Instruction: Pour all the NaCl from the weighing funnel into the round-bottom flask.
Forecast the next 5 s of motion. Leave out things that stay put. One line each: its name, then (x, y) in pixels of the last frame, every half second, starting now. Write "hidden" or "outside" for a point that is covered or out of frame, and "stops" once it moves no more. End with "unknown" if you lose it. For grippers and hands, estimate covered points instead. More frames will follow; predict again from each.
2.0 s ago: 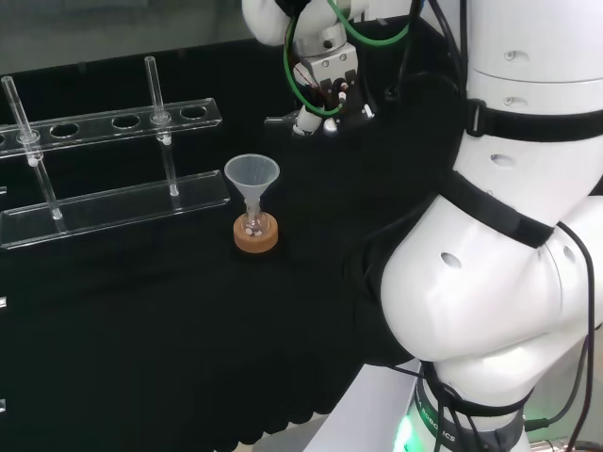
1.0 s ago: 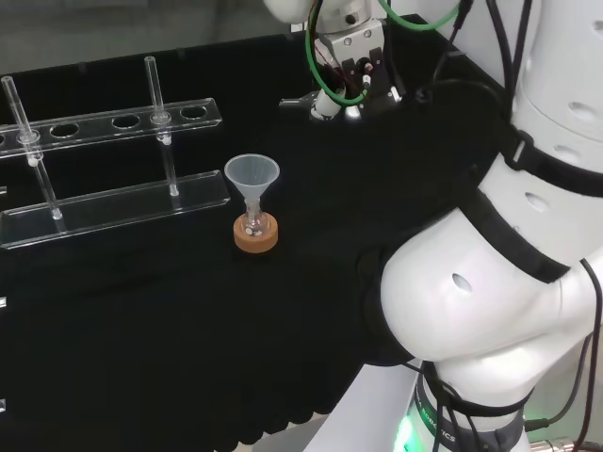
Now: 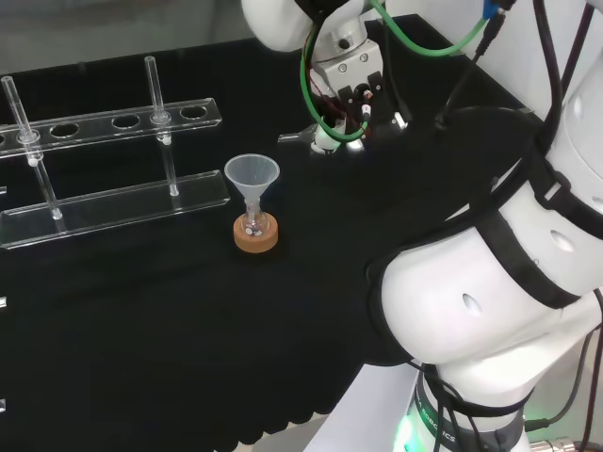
glass weighing funnel: (313, 136) (305, 141) (301, 145) (296, 145) (292, 145) (289, 144) (286, 145) (282, 147) (279, 150) (277, 152) (275, 154)
robot's hand: (325, 138) (318, 143) (313, 145) (309, 145) (305, 142) (303, 140) (299, 138) stops

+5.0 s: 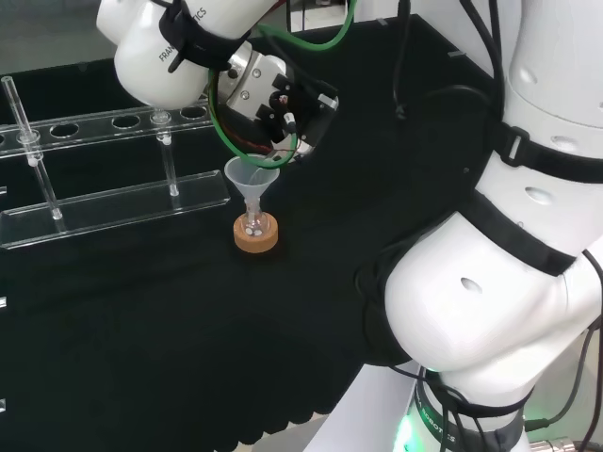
glass weighing funnel: (275, 154) (271, 157) (269, 157) stops

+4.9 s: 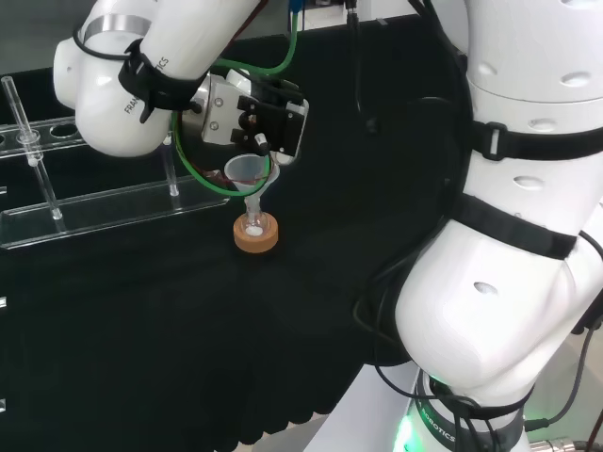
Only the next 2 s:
glass weighing funnel: (265, 160) (266, 154) (275, 148) (285, 141) (292, 136)
robot's hand: (288, 132) (288, 134) (292, 133) (301, 124) (310, 125)

